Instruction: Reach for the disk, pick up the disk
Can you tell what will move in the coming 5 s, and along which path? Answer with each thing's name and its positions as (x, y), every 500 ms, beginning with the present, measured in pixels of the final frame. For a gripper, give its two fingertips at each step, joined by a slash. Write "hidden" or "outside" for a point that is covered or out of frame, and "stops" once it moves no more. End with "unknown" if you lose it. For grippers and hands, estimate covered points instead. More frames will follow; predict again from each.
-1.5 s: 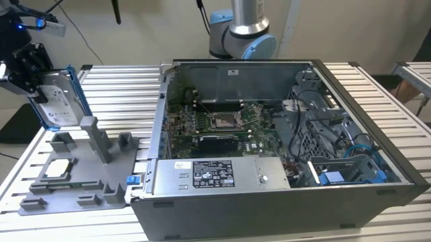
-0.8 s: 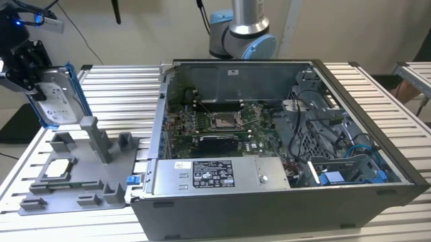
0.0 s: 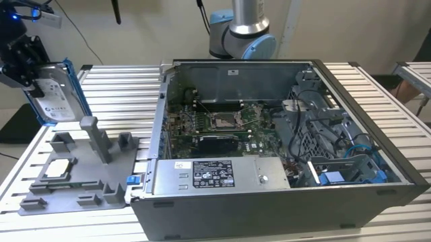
hard disk in blue caddy: (55, 93) (54, 92) (53, 91) (52, 90) (52, 89) (51, 88) (51, 86) (49, 84) (49, 82) (48, 80) (47, 78)
gripper: (47, 100)/(47, 100) (47, 99)/(47, 99) (46, 98)/(46, 98) (45, 97)/(45, 97) (45, 96)/(45, 96) (44, 95)/(44, 95) (43, 93)/(43, 93) (42, 91)/(42, 91) (41, 90)/(41, 90) (40, 88)/(40, 88) (39, 86)/(39, 86)

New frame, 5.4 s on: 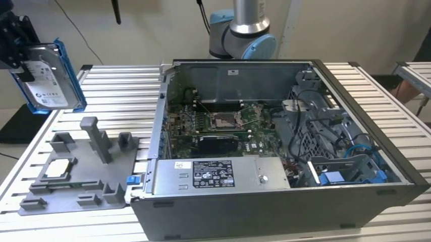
hard disk in blue caddy: (46, 77) (46, 77) (46, 77) (44, 73) (42, 70) (39, 65) (34, 56) (31, 50) (29, 45) (26, 40) (23, 35)
gripper: (39, 85)/(39, 85) (39, 85)/(39, 85) (38, 84)/(38, 84) (37, 82)/(37, 82) (35, 78)/(35, 78) (31, 72)/(31, 72) (27, 65)/(27, 65) (24, 60)/(24, 60) (22, 55)/(22, 55) (19, 50)/(19, 50) (16, 45)/(16, 45)

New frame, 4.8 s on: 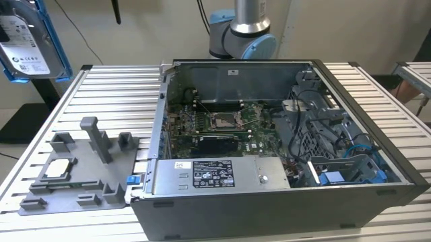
hard disk in blue caddy: (24, 37) (22, 33) (20, 29) (18, 25) (15, 21) (15, 19) (19, 19) (24, 19) (27, 19) (30, 19) (33, 19)
gripper: (18, 47)/(18, 47) (15, 43)/(15, 43) (13, 38)/(13, 38) (11, 36)/(11, 36) (8, 31)/(8, 31) (8, 30)/(8, 30) (11, 30)/(11, 30) (18, 30)/(18, 30) (24, 30)/(24, 30) (27, 30)/(27, 30) (28, 30)/(28, 30)

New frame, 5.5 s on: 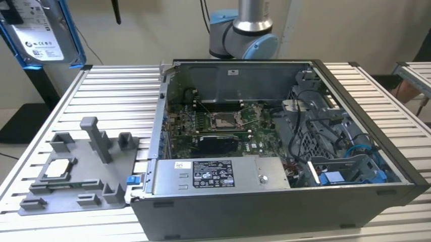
hard disk in blue caddy: (38, 19) (43, 19) (46, 19) (47, 19) (48, 19) (49, 19) (53, 19) (59, 19) (66, 19) (72, 19) (79, 19)
gripper: (33, 30)/(33, 30) (40, 30)/(40, 30) (43, 30)/(43, 30) (43, 30)/(43, 30) (43, 30)/(43, 30) (44, 30)/(44, 30) (50, 30)/(50, 30) (58, 30)/(58, 30) (65, 29)/(65, 29) (72, 29)/(72, 29) (78, 29)/(78, 29)

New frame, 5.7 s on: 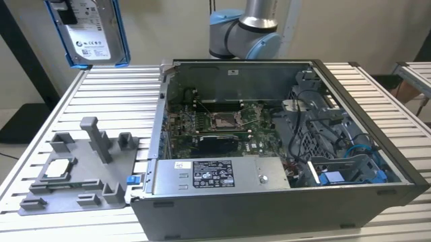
hard disk in blue caddy: (88, 19) (96, 19) (105, 19) (114, 19) (123, 19) (131, 18) (139, 18) (147, 18) (154, 18) (163, 18) (173, 18)
gripper: (88, 29)/(88, 29) (97, 29)/(97, 29) (107, 29)/(107, 29) (117, 29)/(117, 29) (127, 28)/(127, 28) (135, 28)/(135, 28) (143, 28)/(143, 28) (151, 28)/(151, 28) (158, 28)/(158, 28) (168, 28)/(168, 28) (177, 28)/(177, 28)

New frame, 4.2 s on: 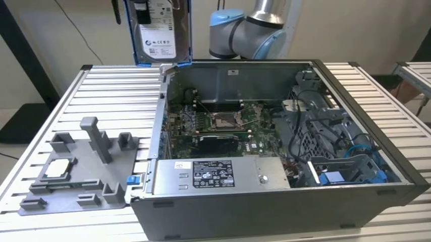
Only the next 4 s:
hard disk in blue caddy: (158, 18) (167, 18) (176, 17) (185, 17) (195, 17) (203, 17) (210, 17) (214, 17) (218, 17)
gripper: (162, 28)/(162, 28) (172, 28)/(172, 28) (181, 27)/(181, 27) (189, 27)/(189, 27) (197, 27)/(197, 27) (205, 27)/(205, 27) (211, 27)/(211, 27) (215, 27)/(215, 27) (218, 27)/(218, 27)

